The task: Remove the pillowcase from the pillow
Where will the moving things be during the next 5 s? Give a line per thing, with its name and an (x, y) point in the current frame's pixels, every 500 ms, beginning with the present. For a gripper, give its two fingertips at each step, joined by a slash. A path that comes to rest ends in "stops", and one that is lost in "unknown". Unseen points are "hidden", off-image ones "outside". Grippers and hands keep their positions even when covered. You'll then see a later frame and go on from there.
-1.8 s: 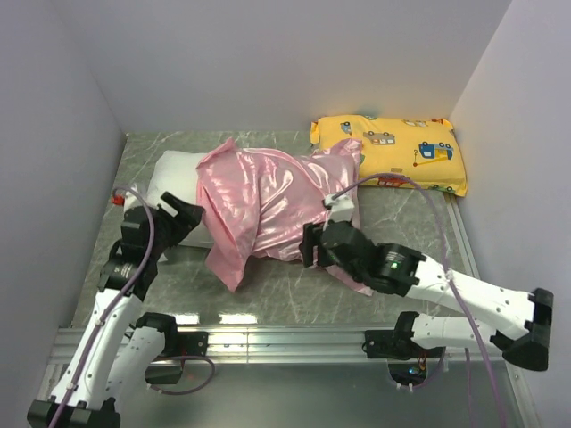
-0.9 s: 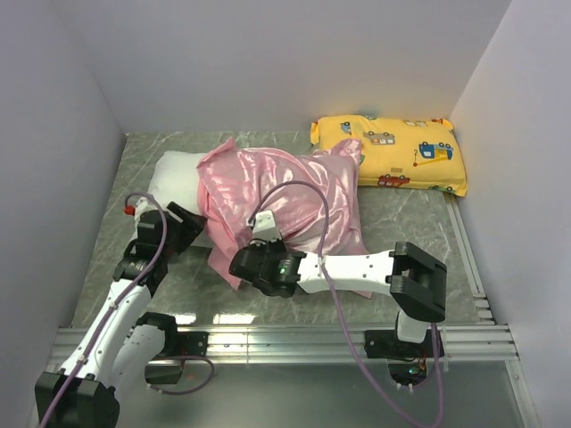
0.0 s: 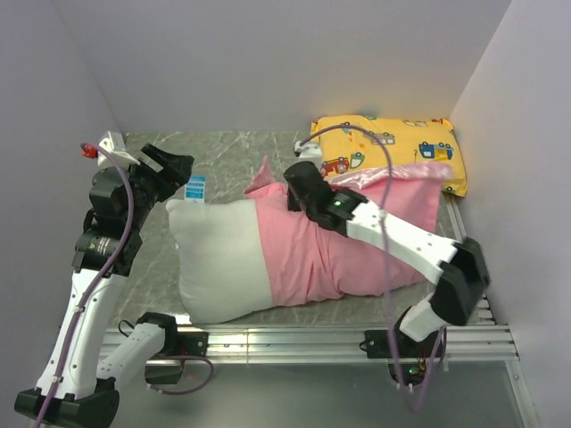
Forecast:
white pillow: (290, 253) (287, 250) (289, 245) (287, 242) (259, 232) (239, 226) (241, 221) (243, 217) (257, 228) (272, 237) (255, 208)
pink satin pillowcase: (346, 236) (335, 230) (333, 226) (332, 225) (318, 220) (306, 215) (302, 206) (305, 199) (324, 220) (328, 242) (297, 234)
robot's left gripper: (171, 171)/(191, 157) (209, 219)/(233, 207) (235, 211)/(235, 211) (231, 206)/(231, 206) (177, 191)/(177, 191) (167, 194)/(167, 194) (169, 193)/(169, 193) (169, 196)/(169, 196) (188, 154)/(210, 146) (223, 190)/(254, 194) (215, 200)/(248, 201)
robot's right gripper: (293, 193)/(293, 193) (292, 174)/(292, 174) (290, 174)/(312, 174) (293, 187)/(315, 184) (343, 182)/(343, 182) (318, 194)/(341, 194) (289, 246)/(302, 243) (363, 220)/(363, 220) (344, 189)/(344, 189) (322, 168)/(322, 168) (311, 176)/(311, 176)

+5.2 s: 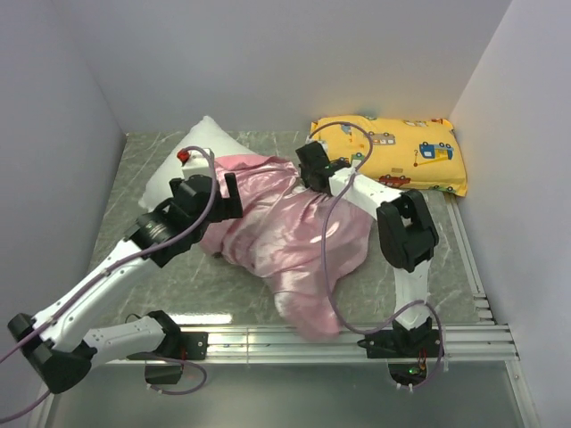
white pillow: (250, 198) (250, 198) (249, 200) (250, 203) (265, 202) (266, 200) (256, 198) (243, 196) stops
pink satin pillowcase: (287, 232) (288, 235) (289, 239) (293, 239) (299, 225) (297, 224) (289, 217) (282, 211) (285, 216) (287, 217) (312, 216)
robot's left gripper: (204, 200)/(238, 197) (234, 200)/(238, 199) (292, 221)/(292, 221) (281, 222)/(305, 221) (193, 179)/(218, 159) (214, 185)/(225, 171) (178, 173)/(178, 173) (177, 185)/(177, 185) (180, 186)/(180, 186) (179, 186)/(179, 186) (168, 188)/(168, 188)
robot's right gripper: (308, 193)/(308, 193) (305, 162)/(326, 163) (294, 226)/(318, 223) (314, 210)/(314, 210) (335, 199)/(335, 199) (330, 202)/(330, 202) (360, 189)/(360, 189) (330, 201)/(346, 202) (243, 195)/(270, 187) (298, 192)/(298, 192) (359, 190)/(369, 192)

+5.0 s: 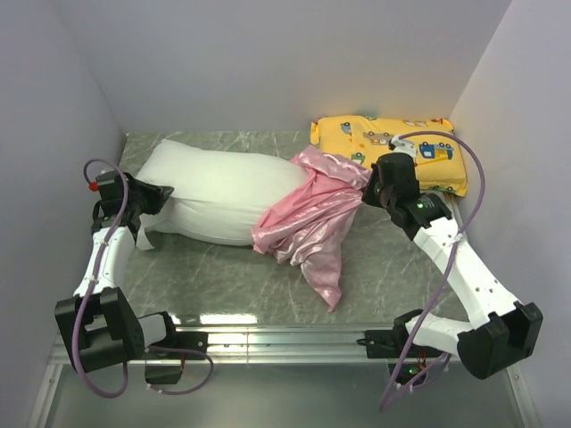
white pillow: (239, 198) (232, 198) (234, 198) (222, 198) (218, 200) (216, 201) (220, 196) (220, 196) (214, 200) (199, 194) (198, 194)
pink satin pillowcase: (312, 216) (306, 217) (303, 218) (303, 214) (304, 220) (304, 224) (305, 215) (305, 211) (305, 206) (314, 203) (332, 196)
robot's left gripper: (170, 188)/(170, 188) (164, 189)/(164, 189) (166, 187)/(166, 187) (146, 176)/(146, 176) (160, 179)/(172, 163) (203, 222)/(219, 207) (229, 223)/(234, 216) (233, 215)/(233, 215) (215, 202)/(215, 202) (191, 186)/(191, 186) (190, 190)/(190, 190)
robot's right gripper: (366, 189)/(367, 190) (330, 213)/(359, 213) (311, 248)/(315, 248) (379, 225)/(379, 225) (346, 225)/(357, 226) (331, 221)/(355, 223) (331, 219)/(359, 219) (292, 249)/(320, 243) (319, 240)/(319, 240) (359, 219)/(359, 219) (392, 196)/(392, 196)

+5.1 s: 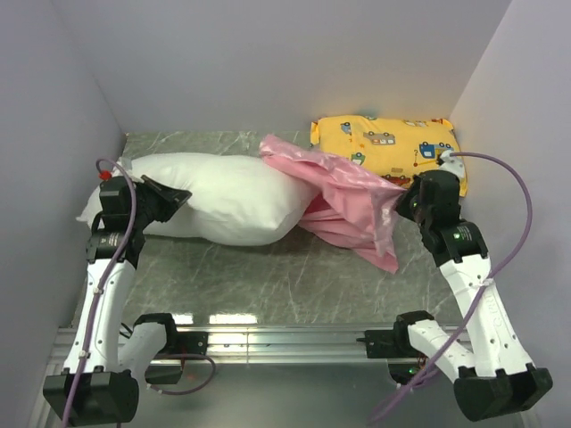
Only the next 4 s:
white pillow: (198, 198) (197, 202) (196, 205) (195, 208) (197, 206) (192, 203) (195, 203) (202, 210) (202, 210)
pink satin pillowcase: (346, 200) (349, 211) (352, 223) (357, 233) (371, 227) (383, 223) (384, 228) (377, 234) (375, 239)
robot's left gripper: (187, 192)/(187, 192) (181, 212)/(181, 212) (184, 215)/(184, 215) (187, 216)/(187, 216) (192, 215)/(192, 215) (185, 190)/(185, 190) (198, 204)/(198, 204) (192, 232)/(204, 220) (165, 200)/(186, 190)
robot's right gripper: (400, 197)/(400, 197) (369, 204)/(379, 206) (323, 193)/(348, 195) (346, 219)/(346, 219) (417, 206)/(417, 206) (443, 195)/(443, 195) (403, 198)/(403, 198) (338, 251)/(359, 258) (344, 198)/(373, 206)

